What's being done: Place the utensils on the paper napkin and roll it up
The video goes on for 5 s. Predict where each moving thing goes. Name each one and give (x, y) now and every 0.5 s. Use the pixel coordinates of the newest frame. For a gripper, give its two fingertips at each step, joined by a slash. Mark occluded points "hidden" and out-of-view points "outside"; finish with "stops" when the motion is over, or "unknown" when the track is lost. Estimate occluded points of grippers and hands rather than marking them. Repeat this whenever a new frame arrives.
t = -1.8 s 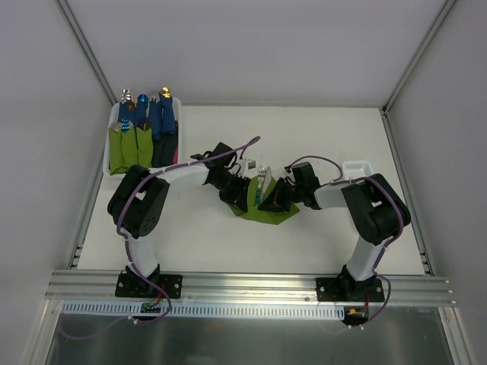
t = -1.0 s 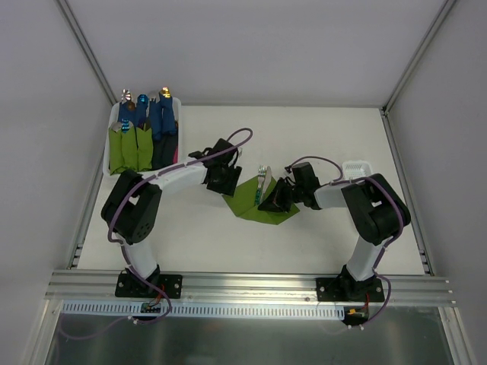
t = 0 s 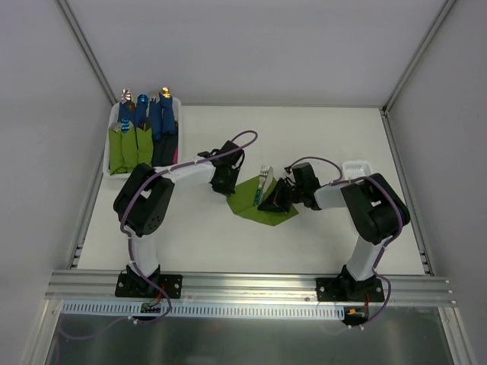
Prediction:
green paper napkin: (262, 202) (266, 203) (269, 204) (271, 204) (274, 205) (276, 206) stops
robot's left gripper: (229, 196)/(229, 196) (250, 191)/(250, 191) (266, 203)/(266, 203) (273, 204)/(273, 204) (273, 206)/(273, 206) (278, 207)/(278, 207) (281, 210)/(281, 210) stops
robot's right gripper: (259, 208)/(259, 208) (259, 208)/(259, 208) (259, 208)/(259, 208) (263, 209)/(263, 210) (273, 211)/(275, 213) (281, 203)/(286, 206) (281, 206)/(286, 208) (279, 206)/(283, 209) (280, 201)/(283, 204) (280, 205)/(283, 207) (280, 205)/(280, 205)

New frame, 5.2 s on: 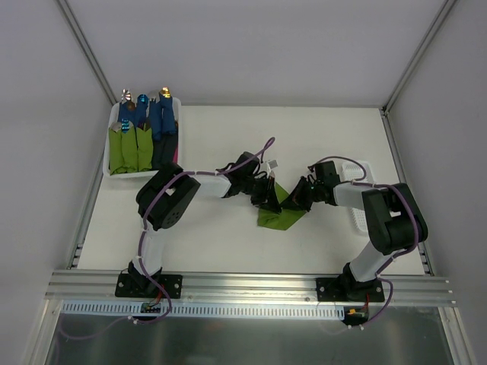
robot's left gripper: (280, 211)/(282, 211) (270, 185)/(271, 186) (276, 199)/(276, 199) (277, 198)/(277, 198) (275, 196)/(275, 196) (275, 196)/(275, 196) (275, 197)/(275, 197) (270, 196)/(270, 196) (269, 223)/(269, 223) (265, 224)/(265, 224) (253, 198)/(255, 198)
robot's right gripper: (280, 205)/(280, 205) (281, 208)/(281, 208) (282, 209)/(282, 209) (283, 206)/(284, 207) (288, 181)/(291, 183) (272, 201)/(273, 203) (270, 207)/(271, 209) stops

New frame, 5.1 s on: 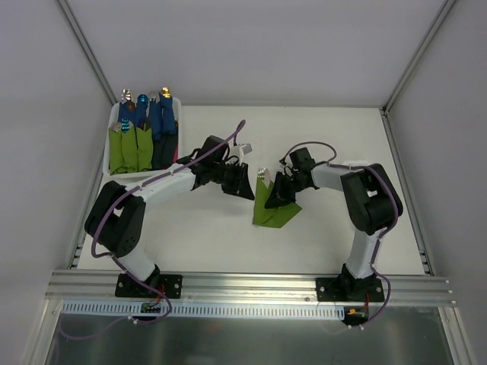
robot's left gripper: (252, 197)/(254, 198) (258, 193)/(259, 193) (266, 193)/(267, 193) (266, 194)/(266, 194) (265, 194)/(265, 194) (265, 193)/(265, 193) (269, 190)/(269, 190) (264, 200)/(264, 200) stops
robot's right gripper: (266, 206)/(266, 207) (265, 206)/(266, 206) (266, 206)/(266, 206) (267, 206)/(270, 206) (273, 202)/(277, 202) (269, 214)/(273, 215) (268, 214)/(271, 215) (267, 214)/(270, 215) (267, 213)/(270, 215) (281, 196)/(293, 201) (282, 198)/(297, 204)

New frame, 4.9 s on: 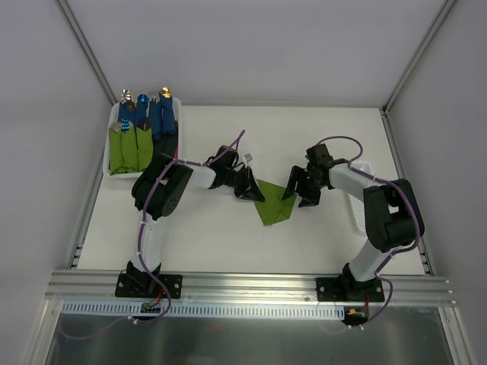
green paper napkin: (274, 201) (271, 200) (270, 200) (269, 200) (269, 200) (269, 200) (268, 200) stops
robot's right gripper: (284, 199)/(299, 205) (276, 196)/(287, 202) (273, 194)/(283, 202) (276, 199)/(281, 202) (280, 202)/(280, 202) (280, 202)/(280, 202) (279, 200)/(279, 200) (267, 197)/(267, 197) (259, 197)/(263, 200) (256, 203)/(266, 209) (257, 200)/(268, 206)

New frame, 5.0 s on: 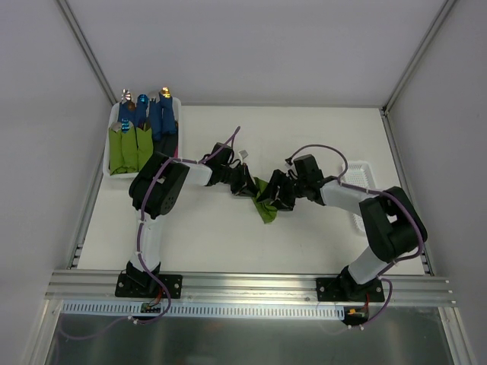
green paper napkin: (264, 199) (262, 200) (262, 200) (261, 200) (258, 200) (256, 200) (255, 202) (253, 204) stops
robot's left gripper: (260, 195)/(260, 195) (260, 195)/(260, 195) (260, 195)/(260, 195) (260, 196)/(260, 196) (250, 182)/(251, 182) (254, 163)/(257, 163) (257, 193)/(258, 193) (250, 199)/(251, 199) (250, 198)/(251, 198) (248, 208)/(248, 208) (247, 205)/(247, 205)
robot's right gripper: (257, 201)/(268, 207) (255, 197)/(262, 201) (258, 208)/(262, 210) (259, 213)/(260, 214) (256, 215)/(257, 215) (252, 212)/(257, 215) stops

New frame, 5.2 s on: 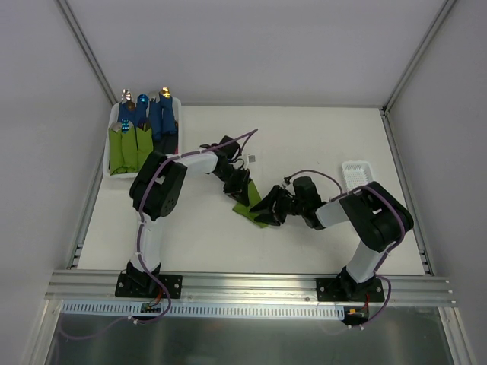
robot's left gripper: (247, 204)/(248, 204) (248, 204)/(248, 204) (248, 203)/(248, 203) (247, 200)/(247, 200) (249, 198)/(249, 198) (252, 196)/(252, 196) (246, 204)/(247, 204) stops
robot's right gripper: (250, 211)/(255, 219) (252, 210)/(258, 216) (262, 202)/(264, 203) (259, 216)/(261, 216) (258, 217)/(260, 217) (256, 217)/(258, 217) (254, 216)/(258, 217) (266, 214)/(273, 215) (254, 207)/(257, 207) (254, 219)/(258, 219) (251, 200)/(256, 199)

